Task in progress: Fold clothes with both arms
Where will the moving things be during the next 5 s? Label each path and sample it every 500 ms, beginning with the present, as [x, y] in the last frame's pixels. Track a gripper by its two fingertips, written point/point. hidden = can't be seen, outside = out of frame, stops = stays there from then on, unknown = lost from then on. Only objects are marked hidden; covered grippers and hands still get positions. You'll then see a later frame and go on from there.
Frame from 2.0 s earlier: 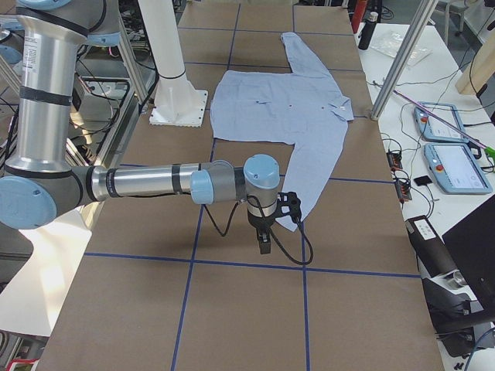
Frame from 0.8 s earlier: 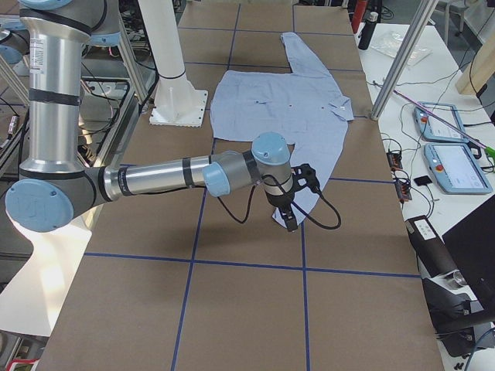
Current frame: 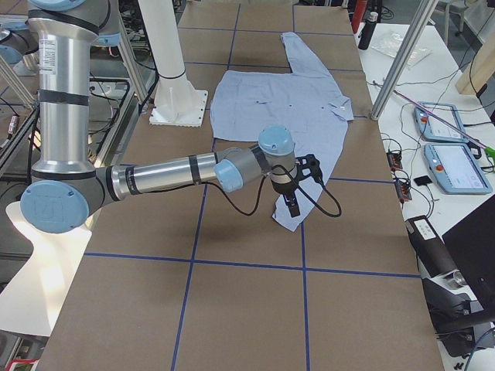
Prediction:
light blue shirt: [288, 117] [288, 117] [288, 117] [288, 117] [288, 117] [288, 117] [288, 117] [288, 114] [286, 110] [284, 106] [284, 104]
robot's right gripper: [286, 190]/[293, 213] [285, 193]/[288, 215] [278, 201]/[278, 222] [277, 204]/[276, 220] [278, 208]/[277, 222] [279, 211]/[278, 223] [279, 213]/[279, 213] [286, 188]/[286, 188] [304, 131]/[304, 131] [311, 89]/[311, 89] [306, 75]/[306, 75]

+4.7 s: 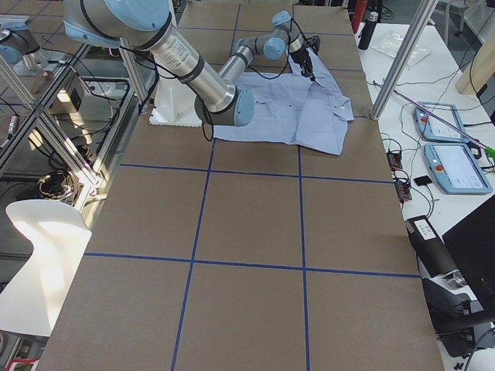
robot's left gripper: outside outside outside outside outside [297, 5]/[291, 12] [290, 20]/[286, 26] [285, 27]/[282, 33] [283, 32]/[281, 37] [283, 35]/[281, 39] [283, 37]/[282, 39]
robot's right gripper: [313, 81]/[313, 81] [302, 72]/[302, 72] [299, 65]/[298, 69] [310, 58]/[309, 67] [323, 68]/[324, 78] [326, 102]/[333, 115] [312, 135]/[320, 153] [308, 140]/[316, 159] stops

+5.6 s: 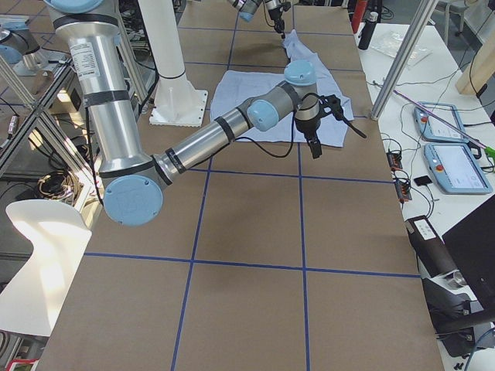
robot's left gripper: [284, 39]/[284, 39] [297, 38]/[297, 38] [303, 59]/[303, 59] [307, 74]/[307, 74] [309, 87]/[309, 87] [298, 98]/[298, 98] [291, 102]/[289, 104] [285, 90]/[280, 95] [273, 64]/[267, 70] [259, 51]/[255, 57] [240, 59]/[237, 65]
robot's right gripper: [308, 138]/[316, 157] [307, 139]/[315, 158] [307, 140]/[315, 159] [307, 140]/[315, 159] [307, 140]/[315, 159] [307, 140]/[315, 159] [307, 140]/[314, 159] [300, 128]/[305, 147] [277, 114]/[277, 132] [246, 115]/[242, 132] [233, 117]/[228, 133]

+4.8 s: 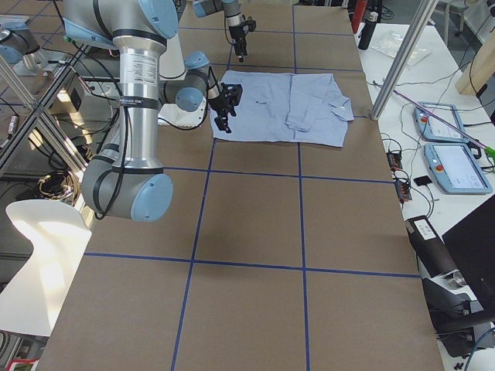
robot's left gripper: [247, 56]/[243, 62] [236, 62]/[233, 68] [232, 66]/[230, 73] [228, 69]/[227, 75] stops
robot's right gripper: [235, 117]/[231, 132] [232, 117]/[228, 133] [232, 117]/[227, 133] [232, 117]/[227, 132] [232, 117]/[227, 132] [232, 117]/[228, 133] [232, 118]/[228, 133] [232, 118]/[228, 133] [232, 117]/[227, 133] [228, 118]/[222, 132] [225, 123]/[218, 135]

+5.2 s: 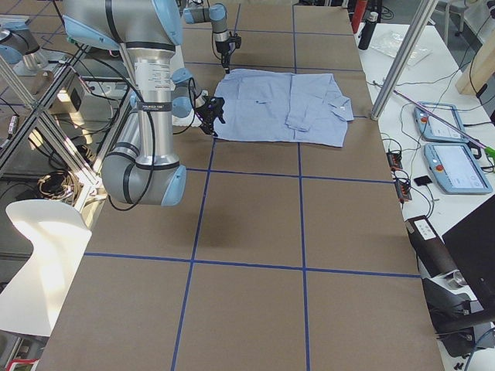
light blue shirt: [280, 107] [280, 107] [280, 107] [281, 107] [282, 106] [281, 106] [277, 104] [272, 103] [269, 102] [271, 102] [274, 103]
robot's left gripper: [228, 73]/[228, 73] [228, 74]/[228, 74] [228, 74]/[228, 74] [228, 74]/[228, 74] [228, 74]/[228, 74] [226, 68]/[226, 68] [217, 33]/[217, 33] [224, 28]/[223, 28] [252, 46]/[252, 46] [272, 55]/[272, 55] [278, 60]/[278, 60]
robot's right gripper: [223, 125]/[217, 137] [221, 131]/[217, 140] [220, 131]/[217, 138] [220, 133]/[217, 139] [219, 136]/[219, 137] [227, 121]/[227, 121] [222, 93]/[222, 93] [228, 90]/[228, 90] [256, 95]/[256, 95] [283, 103]/[283, 103] [298, 101]/[298, 101]

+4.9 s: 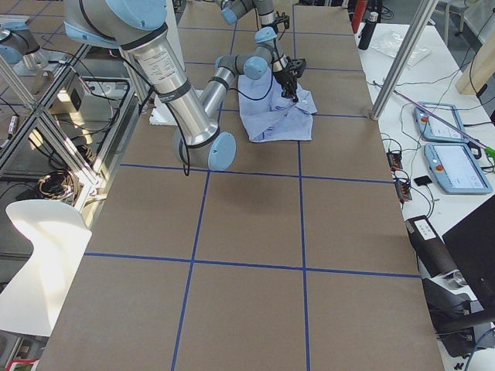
robot's left gripper: [277, 59]/[277, 59] [284, 61]/[284, 61] [289, 55]/[289, 55] [289, 51]/[289, 51] [289, 54]/[289, 55] [294, 62]/[294, 63] [295, 66]/[295, 67] [295, 61]/[293, 65] [281, 51]/[278, 57] [261, 63]/[258, 69] [256, 68]/[255, 73]
robot's right gripper: [296, 102]/[296, 102] [309, 100]/[309, 100] [313, 104]/[313, 104] [312, 84]/[312, 85] [312, 100]/[312, 101] [312, 119]/[312, 119] [311, 122]/[311, 122] [313, 113]/[312, 121] [313, 106]/[314, 120] stops

